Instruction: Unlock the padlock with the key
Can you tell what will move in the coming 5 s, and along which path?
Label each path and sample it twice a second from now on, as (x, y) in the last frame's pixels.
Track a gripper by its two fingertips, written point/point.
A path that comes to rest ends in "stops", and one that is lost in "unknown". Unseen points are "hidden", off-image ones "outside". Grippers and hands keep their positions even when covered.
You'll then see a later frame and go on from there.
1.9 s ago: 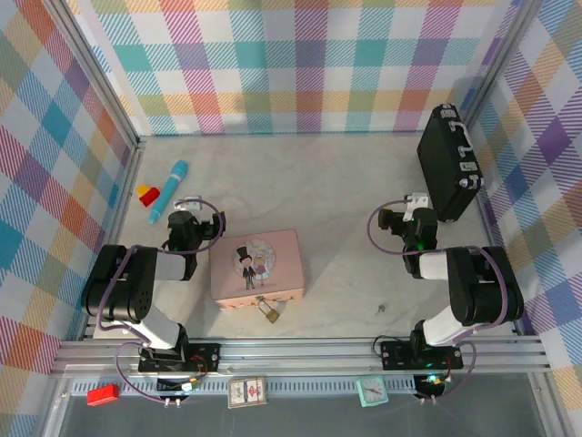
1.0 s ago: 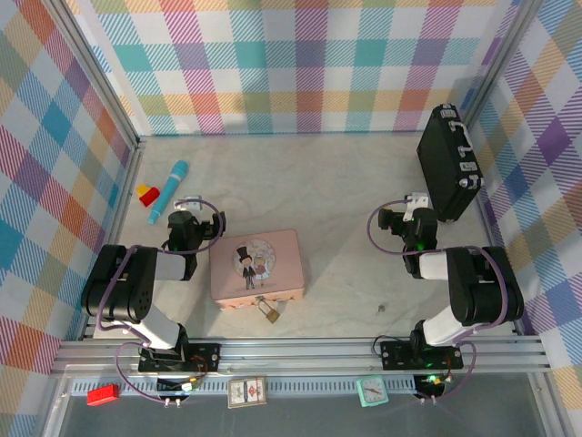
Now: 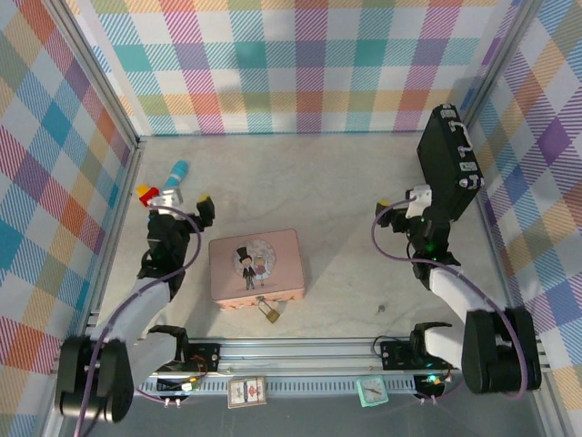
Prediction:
robot's left gripper: (171, 202)/(204, 196) (146, 230)/(173, 206) (199, 242)/(229, 234) (208, 238)/(239, 236) stops
robot's right gripper: (383, 201)/(415, 198) (393, 186)/(421, 195) (364, 249)/(393, 263) (371, 298)/(388, 307) (377, 304)/(385, 308) (378, 306)/(385, 309) (379, 306)/(384, 309) (376, 307)/(378, 308) (369, 302)/(376, 306) (370, 306)/(379, 310) (372, 307)/(375, 308)

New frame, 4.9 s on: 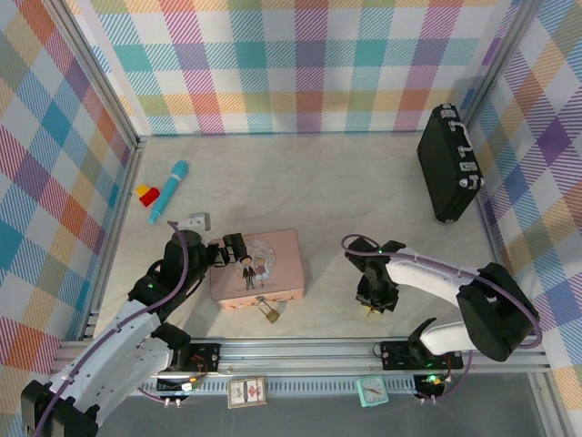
small metal key: (371, 310) (370, 310) (368, 310) (364, 303) (351, 263) (335, 218) (322, 208) (310, 199) (307, 197) (304, 194) (288, 196)
robot's left gripper: (206, 238)/(237, 235) (206, 238)/(238, 236) (207, 239)/(238, 236) (207, 239)/(238, 236) (220, 237)/(249, 237) (259, 210)/(276, 204) (291, 205)/(298, 199) (298, 203)/(303, 199) (301, 201)/(304, 199) (303, 199)/(303, 199) (282, 197)/(282, 197)
robot's right gripper: (371, 307)/(375, 308) (372, 307)/(373, 307) (367, 304)/(368, 304) (367, 304)/(367, 304) (352, 257)/(352, 258) (336, 213)/(336, 213) (318, 199)/(318, 199) (312, 198)/(312, 198) (308, 199)/(308, 199) (309, 197)/(309, 197) (325, 212)/(335, 209)

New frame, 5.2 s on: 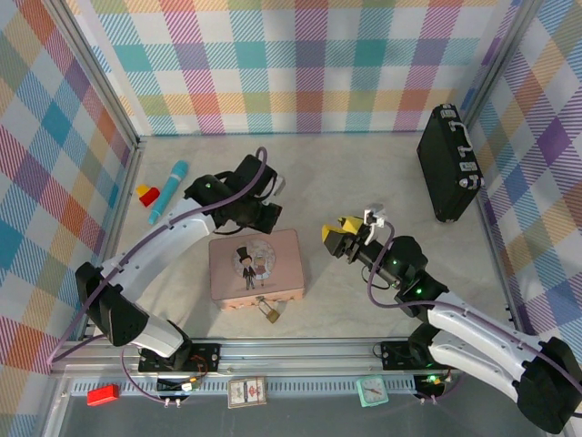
small metal key: (276, 217) (288, 244) (296, 251) (298, 254) (298, 257) (299, 257) (302, 255) (303, 255) (305, 253) (312, 250) (319, 246)
robot's left gripper: (271, 220)/(271, 220) (280, 247)/(280, 247) (290, 250)/(290, 250) (294, 255)/(294, 255) (296, 256)/(296, 256) (295, 258)/(295, 258) (297, 256)/(297, 256) (301, 255)/(301, 255) (302, 255)/(302, 255) (304, 251)/(304, 252) (255, 213)/(276, 225)
robot's right gripper: (324, 227)/(338, 219) (309, 250)/(315, 238) (302, 260)/(304, 250) (302, 262)/(302, 256) (302, 262)/(302, 258) (302, 266)/(301, 259) (311, 257)/(311, 245) (307, 258)/(307, 251) (307, 257)/(306, 255) (309, 253)/(309, 253) (319, 244)/(319, 244)

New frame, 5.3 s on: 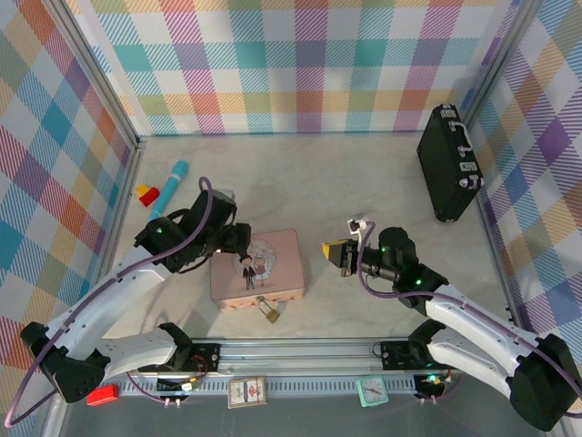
small metal key: (323, 244) (324, 244) (324, 244) (326, 243) (330, 244) (331, 247) (331, 249) (327, 241) (326, 229) (328, 220) (329, 220)
brass padlock: (268, 311) (269, 311) (277, 301) (290, 277) (297, 259) (297, 255) (298, 251) (298, 250) (298, 244) (300, 239) (303, 238)
pink tin case: (257, 269) (259, 267) (270, 258) (291, 234) (302, 217) (303, 215) (305, 212) (306, 211) (304, 207) stops
robot's left gripper: (214, 230)/(242, 233) (194, 283)/(226, 277) (223, 284)/(249, 273) (251, 250)/(268, 239) (260, 216)/(273, 205) (247, 216)/(265, 205) (267, 252)/(286, 250) (282, 253)/(298, 251) (292, 251)/(306, 248) (299, 244)/(311, 241) (306, 242)/(313, 241)
robot's right gripper: (324, 247)/(325, 247) (327, 247)/(328, 247) (327, 248)/(327, 248) (330, 248)/(330, 248) (337, 247)/(338, 247) (340, 248)/(340, 248) (335, 253)/(335, 253) (328, 247)/(328, 247) (329, 226)/(329, 226) (335, 218)/(335, 218) (332, 220)/(333, 220)

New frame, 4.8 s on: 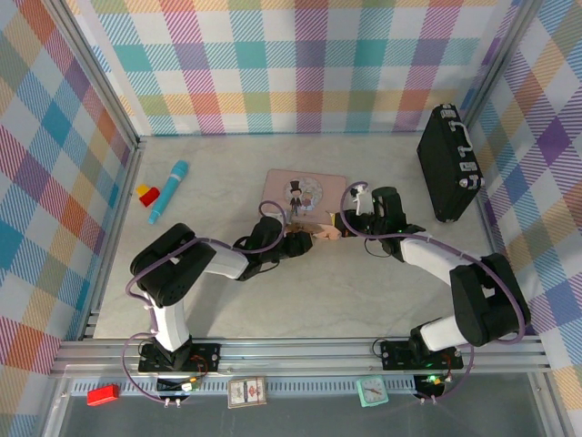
small metal key: (330, 215) (328, 228) (327, 234) (326, 230) (326, 229) (325, 241) (323, 259) (323, 260) (322, 259) (321, 257) (321, 252)
robot's right gripper: (333, 218)/(333, 218) (335, 228)/(335, 228) (331, 242)/(332, 242) (330, 232)/(330, 232) (329, 228)/(329, 228) (329, 247)/(330, 247) (327, 258)/(327, 258) (325, 261)/(325, 261) (325, 262)/(326, 262) (324, 258)/(324, 258) (324, 253)/(324, 253)

